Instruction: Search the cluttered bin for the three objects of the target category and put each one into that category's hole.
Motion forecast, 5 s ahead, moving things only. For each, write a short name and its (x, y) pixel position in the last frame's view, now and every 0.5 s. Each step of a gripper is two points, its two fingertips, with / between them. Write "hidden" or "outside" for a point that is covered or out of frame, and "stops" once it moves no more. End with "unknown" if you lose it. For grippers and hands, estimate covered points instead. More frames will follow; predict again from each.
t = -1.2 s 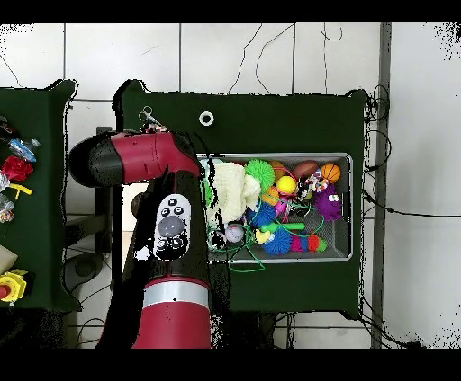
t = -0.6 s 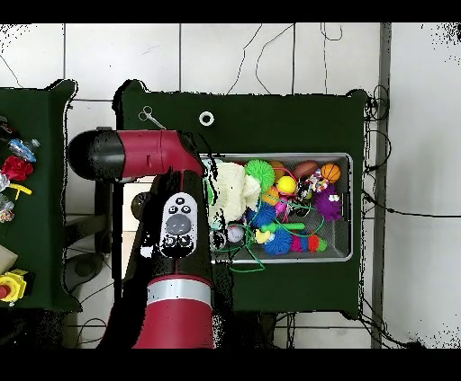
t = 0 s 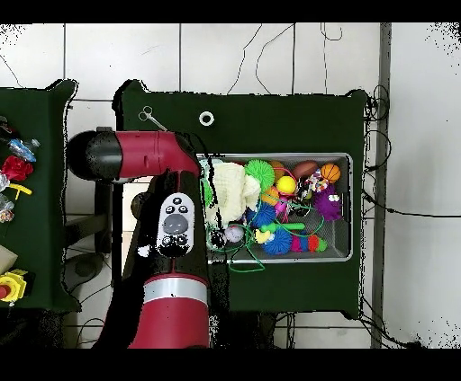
gripper: (143, 152)/(143, 152) (143, 151)/(143, 151) (143, 150)/(144, 151) (142, 148)/(157, 150) (142, 149)/(157, 151) (142, 149)/(157, 151) (142, 146)/(157, 148) (141, 129)/(157, 132) (139, 114)/(156, 117) (139, 109)/(156, 112) (146, 113)/(163, 116)

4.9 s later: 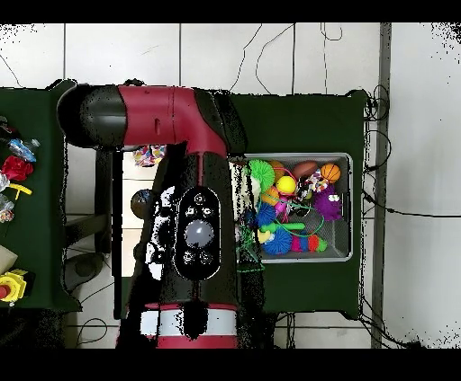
gripper: (143, 111)/(160, 114) (176, 126)/(193, 130) (199, 131)/(215, 135) (206, 133)/(208, 133) (195, 125)/(195, 125) (162, 114)/(162, 114) (153, 114)/(153, 114) (153, 113)/(153, 113) (154, 112)/(154, 112) (156, 117)/(156, 117) (164, 129)/(164, 129)

